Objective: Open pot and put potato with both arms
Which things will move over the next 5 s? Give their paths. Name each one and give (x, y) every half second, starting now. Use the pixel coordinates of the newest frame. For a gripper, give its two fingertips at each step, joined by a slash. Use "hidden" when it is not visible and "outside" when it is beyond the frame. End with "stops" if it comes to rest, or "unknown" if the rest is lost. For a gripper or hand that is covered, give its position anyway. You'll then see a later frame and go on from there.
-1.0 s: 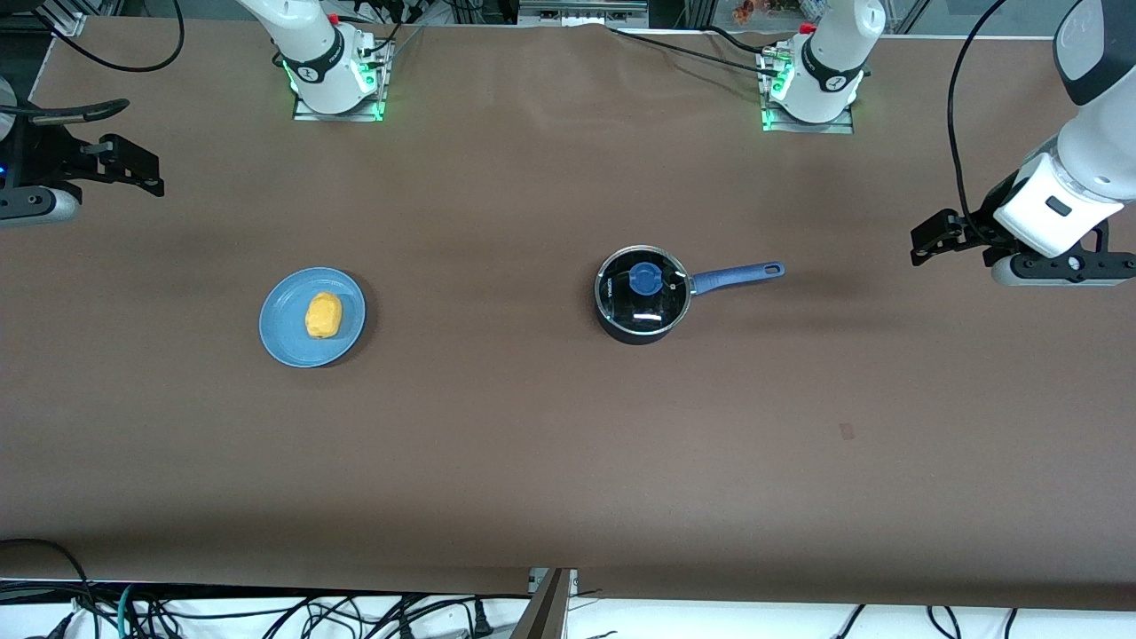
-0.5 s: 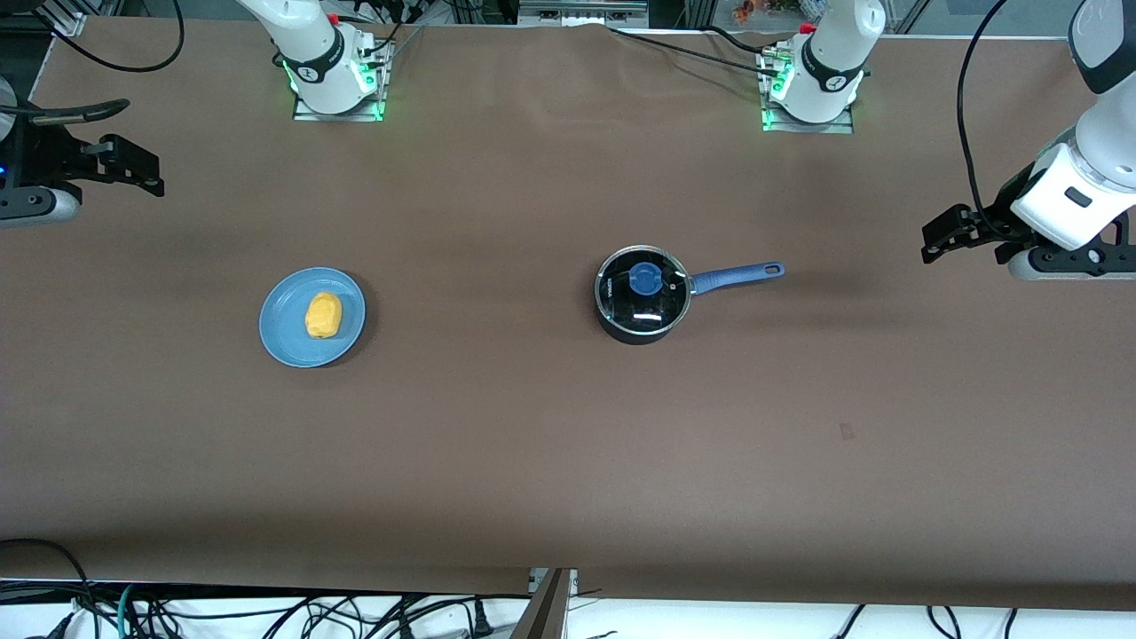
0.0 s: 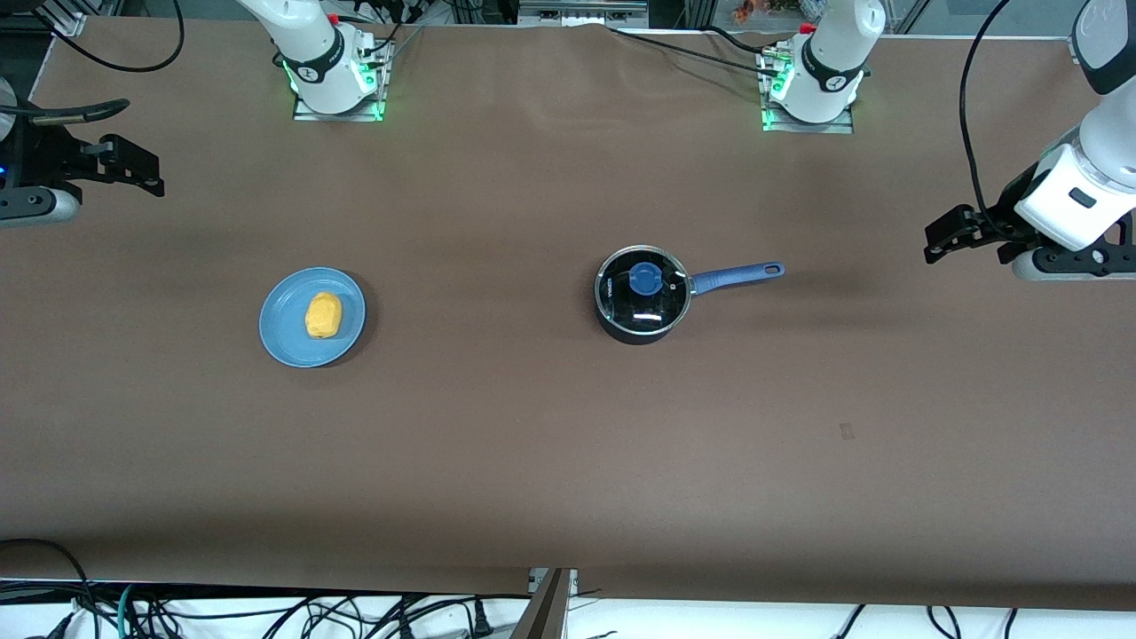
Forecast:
robot's left gripper: (929, 256)/(997, 256) (931, 257)/(999, 256) (933, 251)/(1001, 251) (942, 250)/(1013, 251) (940, 250)/(1011, 250) (941, 249)/(1012, 250) (924, 244)/(996, 246) (829, 243)/(891, 236) (676, 248)/(727, 237) (614, 259)/(662, 246) (620, 272)/(667, 261)
robot's right gripper: (84, 197)/(159, 190) (84, 197)/(159, 190) (86, 199)/(160, 191) (97, 208)/(169, 200) (133, 239)/(198, 231) (186, 291)/(243, 284) (227, 297)/(279, 297) (273, 297)/(320, 304) (290, 303)/(334, 311) (292, 309)/(335, 317) (294, 311)/(337, 319)

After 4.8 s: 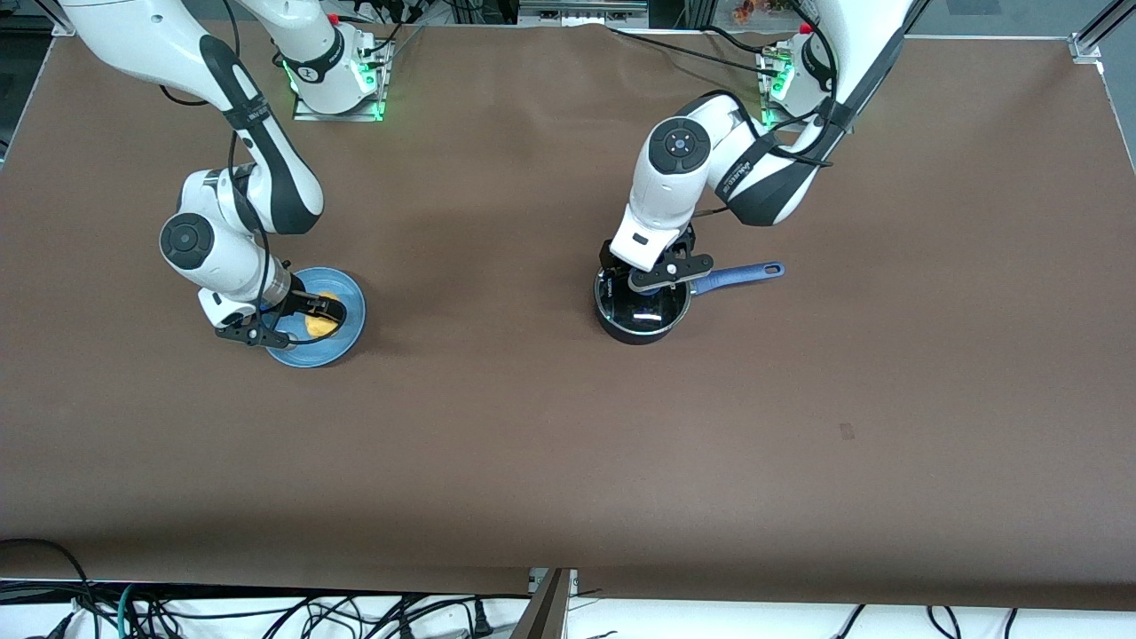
yellow potato: (323, 314) (321, 315) (319, 317) (316, 321) (359, 325) (462, 311) (561, 302) (626, 297) (630, 298) (649, 304) (652, 308)
glass lid with blue knob: (643, 289) (643, 289) (643, 290) (643, 291) (654, 294) (775, 311) (828, 305) (852, 305) (838, 319) stops
robot's left gripper: (617, 269)/(665, 258) (618, 275)/(665, 264) (623, 280)/(659, 272) (625, 283)/(654, 276) (635, 285)/(665, 280) (752, 297)/(786, 297) (881, 290)/(913, 293) (830, 291)/(858, 296) (827, 308)/(853, 314) (842, 327)/(888, 335) (897, 319)/(960, 331)
robot's right gripper: (293, 311)/(336, 319) (297, 311)/(338, 319) (308, 314)/(333, 319) (304, 321)/(332, 324) (344, 321)/(375, 323) (448, 305)/(479, 310) (572, 297)/(602, 301) (614, 292)/(643, 295) (617, 292)/(644, 295) (612, 292)/(654, 295) (559, 311)/(611, 316)

